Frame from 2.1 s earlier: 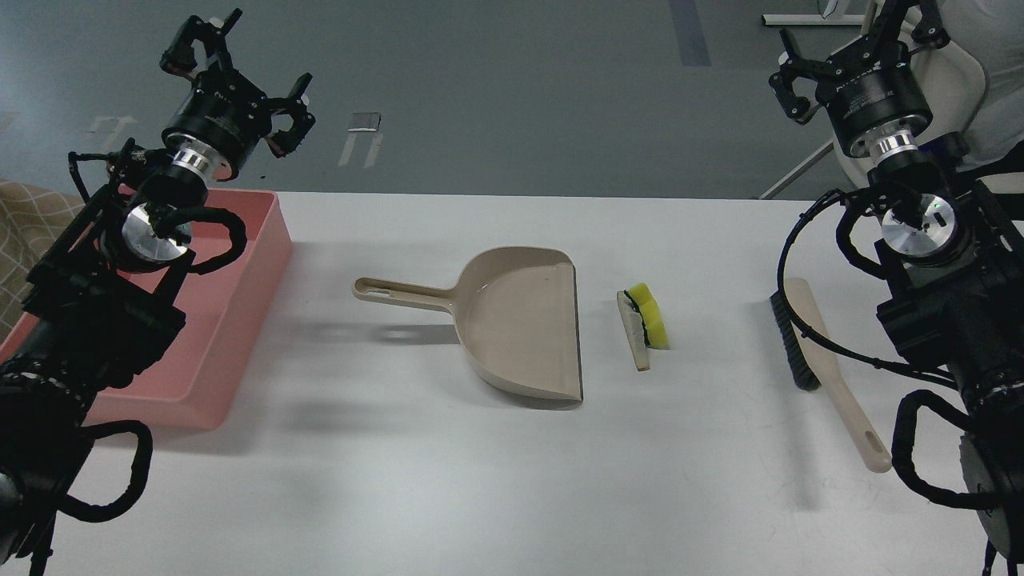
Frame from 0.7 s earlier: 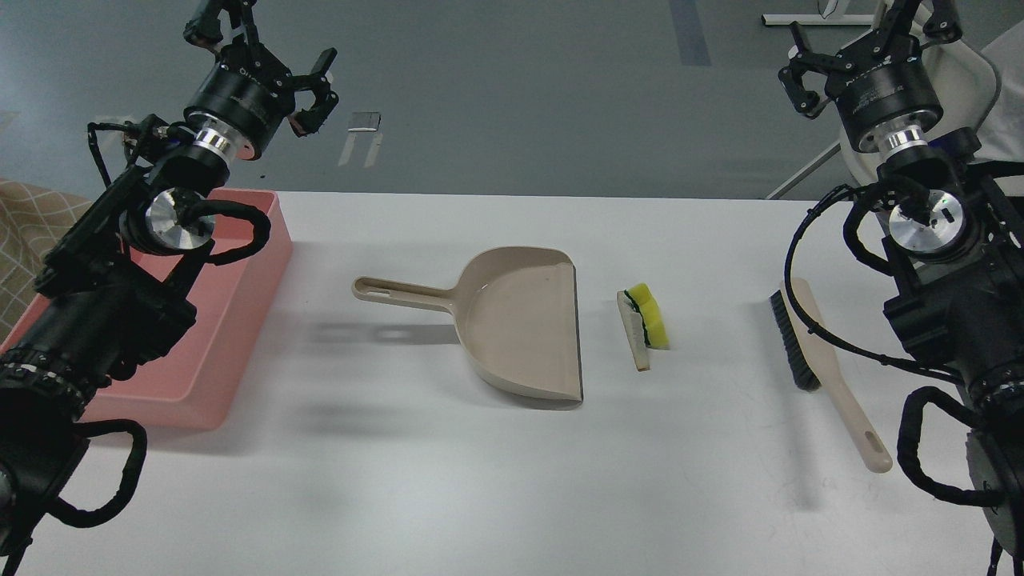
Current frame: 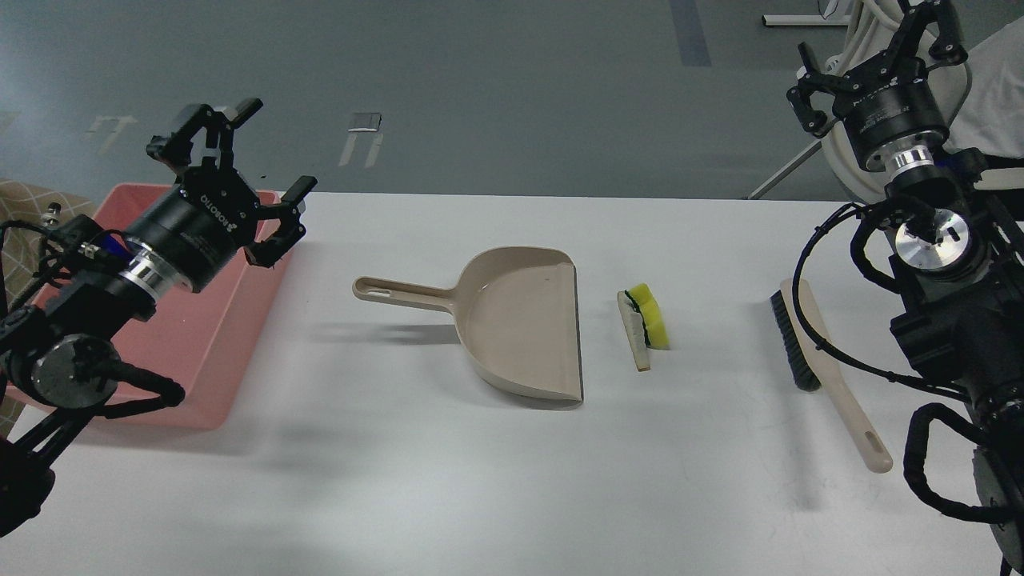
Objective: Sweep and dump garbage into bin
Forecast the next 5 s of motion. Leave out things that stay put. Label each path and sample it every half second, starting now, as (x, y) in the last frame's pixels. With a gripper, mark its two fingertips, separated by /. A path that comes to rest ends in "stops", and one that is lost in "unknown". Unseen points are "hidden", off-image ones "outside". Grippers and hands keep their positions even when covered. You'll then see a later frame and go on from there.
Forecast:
beige dustpan: (502, 320) (502, 320) (502, 320) (502, 320) (502, 320) (502, 320) (502, 320) (502, 320) (502, 320) (510, 301) (518, 279)
robot's left gripper: (263, 121)/(312, 190) (259, 237)/(287, 298) (347, 291)/(351, 338) (398, 285)/(396, 334) (410, 260)/(409, 310) (405, 261)/(405, 299) (407, 261)/(406, 294) (402, 273)/(402, 297) (403, 271)/(402, 288) (402, 269)/(402, 283) (408, 259)/(407, 266)
robot's right gripper: outside/(811, 43) (918, 14)/(830, 65) (932, 17)/(842, 68) (959, 17)/(867, 69) (968, 18)/(876, 70) stops

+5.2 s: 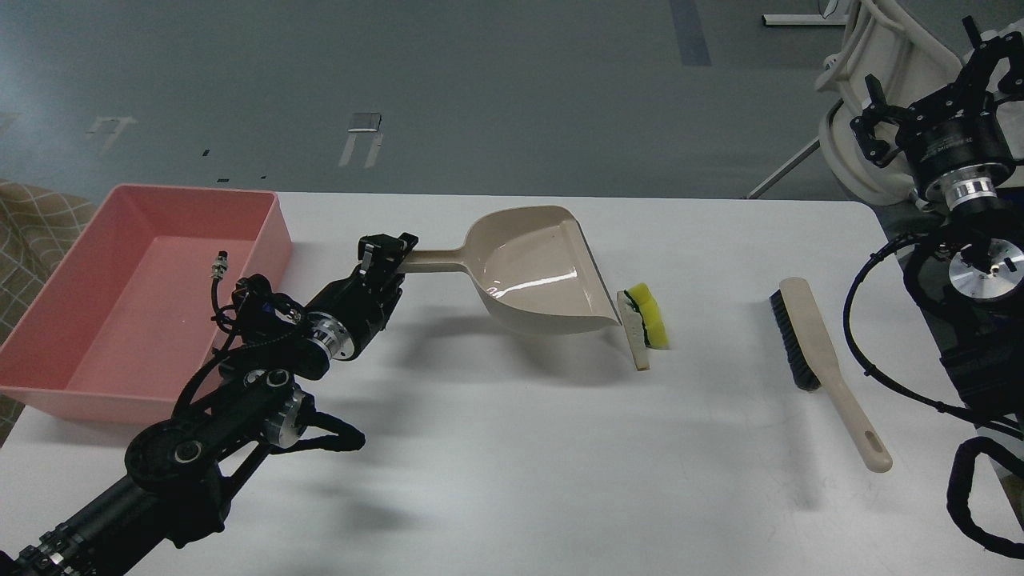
beige dustpan: (522, 270) (529, 283) (525, 303) (516, 320) (508, 321) stops
beige hand brush with black bristles: (822, 362) (822, 362) (822, 362) (822, 362) (822, 362) (822, 362) (822, 362) (825, 363) (797, 350) (766, 336) (681, 324)
yellow and green sponge: (648, 315) (648, 315) (648, 315) (648, 315) (648, 315) (648, 315) (648, 315) (648, 315) (648, 315) (648, 315) (599, 303)
triangular bread slice: (632, 330) (632, 330) (632, 330) (632, 330) (632, 330) (632, 330) (632, 330) (632, 330) (632, 330) (632, 330) (592, 330)
robot's left gripper: (413, 241)/(412, 248) (432, 230)/(431, 237) (426, 240)/(425, 246) (416, 261)/(414, 267) (399, 266)/(397, 272) (408, 268)/(406, 274) stops
robot's right gripper: (970, 22)/(878, 73) (974, 18)/(889, 78) (991, 28)/(957, 101) (911, 131)/(950, 164) (853, 295)/(909, 293) (824, 354)/(877, 354) (812, 387)/(860, 389) (839, 402)/(839, 402) (833, 369)/(833, 369) (778, 374)/(778, 374) (684, 378)/(684, 378)

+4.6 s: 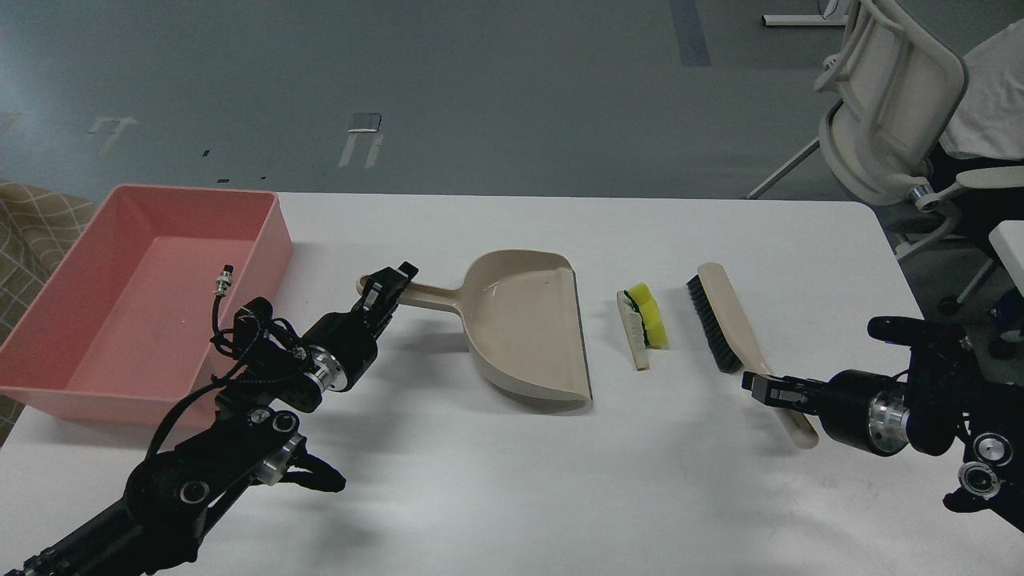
beige dustpan: (507, 322) (507, 316) (507, 311) (508, 293) (510, 265) (509, 233) (513, 203) (491, 174) (445, 146) (365, 137) (254, 155)
beige hand brush with black bristles: (742, 344) (656, 316) (569, 289) (673, 261) (781, 279) (835, 354) (843, 373) (834, 373) stops
yellow and green sponge: (648, 315) (579, 299) (510, 282) (533, 260) (543, 231) (541, 196) (541, 163) (515, 133) (457, 112) (370, 112) (257, 133)
triangular bread slice: (632, 330) (576, 330) (520, 331) (510, 302) (513, 274) (514, 244) (519, 217) (498, 188) (451, 164) (370, 161) (260, 183)
robot's left gripper: (411, 272)/(409, 277) (412, 268)/(410, 272) (410, 264)/(408, 269) (409, 258)/(408, 263) (402, 239)/(401, 244) (395, 211)/(395, 217) (391, 183)/(392, 189) (378, 174)/(379, 180) (320, 147)/(323, 154) (233, 140)/(237, 146) (96, 175)/(100, 182)
robot's right gripper: (753, 384)/(753, 384) (657, 377)/(657, 377) (562, 341)/(562, 341) (708, 270)/(708, 270) (783, 302)/(783, 302) (839, 397)/(839, 397) (836, 403)/(887, 417) (833, 379)/(898, 396) (863, 146)/(893, 192) (757, 61)/(725, 132) (826, 39)/(766, 100)

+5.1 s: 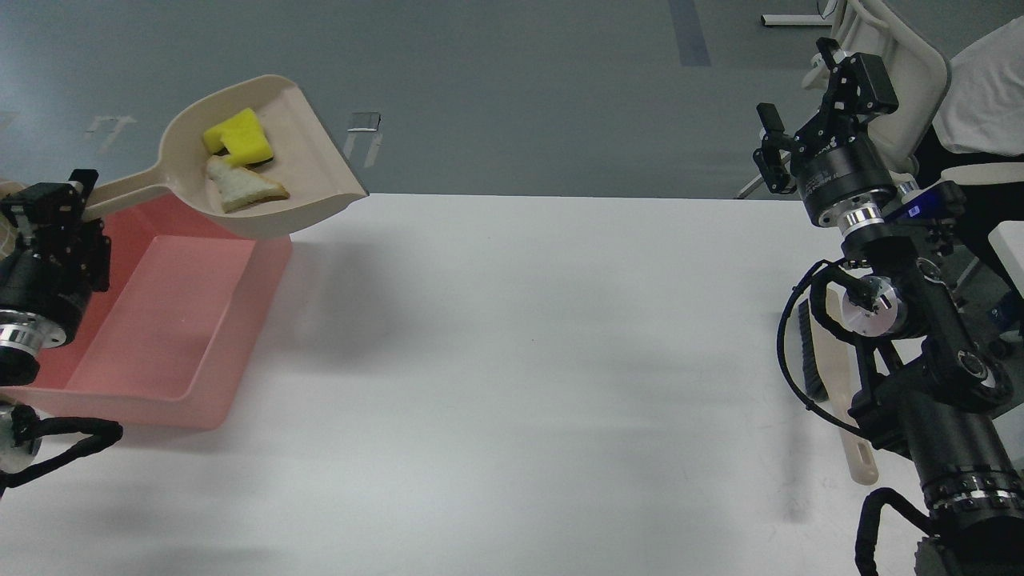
beige dustpan: (235, 158) (108, 221) (58, 245) (43, 209) (58, 163) (73, 84) (162, 83) (291, 164) (395, 238) (469, 294) (494, 312)
yellow and green sponge: (238, 138) (111, 202) (62, 224) (212, 266) (238, 253) stops
triangular bread slice: (242, 187) (110, 249) (52, 266) (138, 261) hidden hidden hidden hidden hidden hidden hidden
robot's left gripper: (72, 183)/(77, 190) outside outside outside outside outside outside (136, 110)/(139, 117) (281, 201)/(282, 207) (354, 247)/(354, 253) (406, 250)/(405, 256)
robot's right gripper: (828, 42)/(768, 103) (839, 36)/(772, 95) (845, 42)/(776, 100) (858, 60)/(787, 115) (866, 75)/(794, 128) (909, 39)/(828, 98) (942, 28)/(856, 89) outside/(867, 14) outside/(804, 8) outside/(808, 40) outside/(809, 58)

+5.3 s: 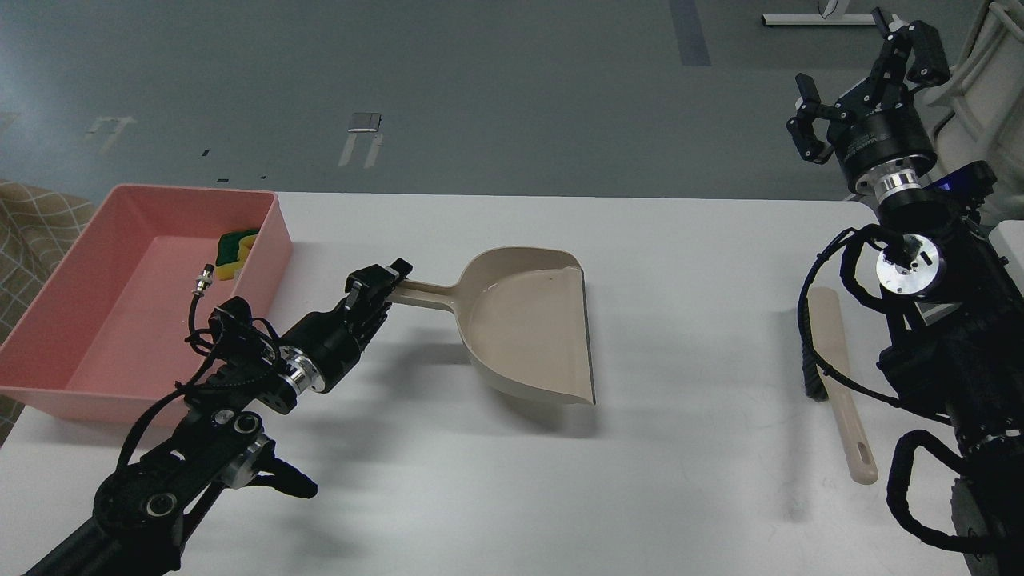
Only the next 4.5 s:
beige dustpan: (507, 320) (499, 323) (491, 328) stops
robot's left gripper: (406, 269)/(405, 274) (396, 275)/(394, 284) (394, 270)/(391, 285) (388, 267)/(382, 295) (383, 272)/(376, 305) (329, 279)/(321, 315) (337, 249)/(332, 286) (274, 126)/(278, 171) (254, 3)/(278, 62) outside/(376, 46)
robot's right gripper: (881, 11)/(807, 71) (881, 19)/(807, 77) (880, 23)/(807, 81) (880, 25)/(807, 83) (879, 28)/(806, 85) (876, 35)/(804, 92) (877, 36)/(804, 92) (878, 32)/(805, 89) outside outside

